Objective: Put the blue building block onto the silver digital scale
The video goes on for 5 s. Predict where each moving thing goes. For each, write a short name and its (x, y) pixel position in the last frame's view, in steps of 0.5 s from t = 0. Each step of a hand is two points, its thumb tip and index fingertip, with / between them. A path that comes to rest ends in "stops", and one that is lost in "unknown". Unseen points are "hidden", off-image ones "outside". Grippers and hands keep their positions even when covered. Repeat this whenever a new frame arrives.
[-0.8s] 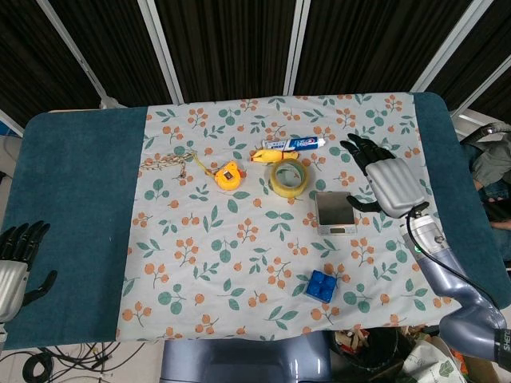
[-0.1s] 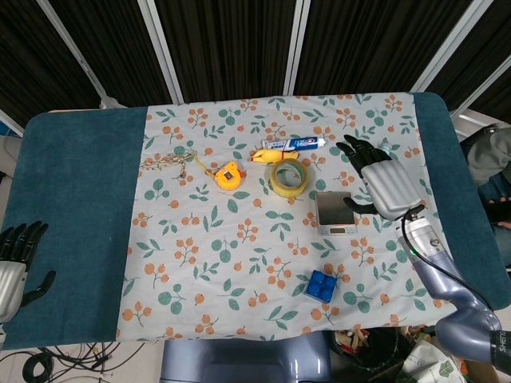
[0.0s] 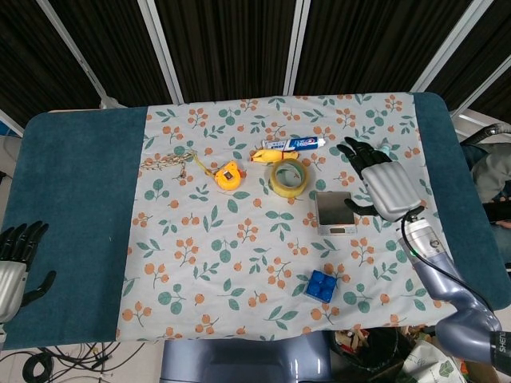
right robot hand: (345, 200)/(337, 146) (351, 203)/(343, 149) (357, 231)/(343, 192) (357, 248)/(340, 219) (349, 249)/(333, 225) (343, 253)/(325, 230) (340, 253)/(322, 230) (339, 253)/(322, 230) (340, 252)/(324, 230) (336, 248)/(322, 214) (333, 277)/(318, 230)

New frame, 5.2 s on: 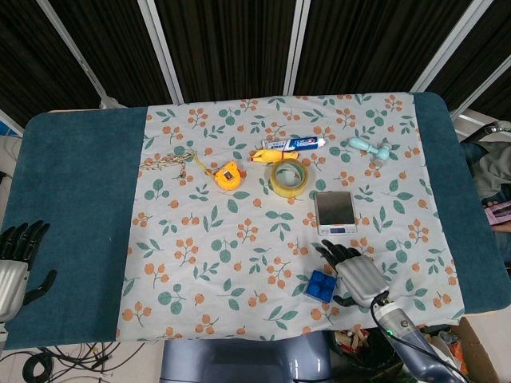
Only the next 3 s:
blue building block: (321, 286) (321, 286) (318, 281) (321, 257) (336, 220) (340, 205) (337, 203)
right robot hand: (334, 298)/(316, 247) (327, 306)/(309, 258) (321, 300)/(307, 257) (321, 275)/(312, 239) (336, 238)/(330, 203) (341, 223)/(336, 185) (339, 222)/(333, 177)

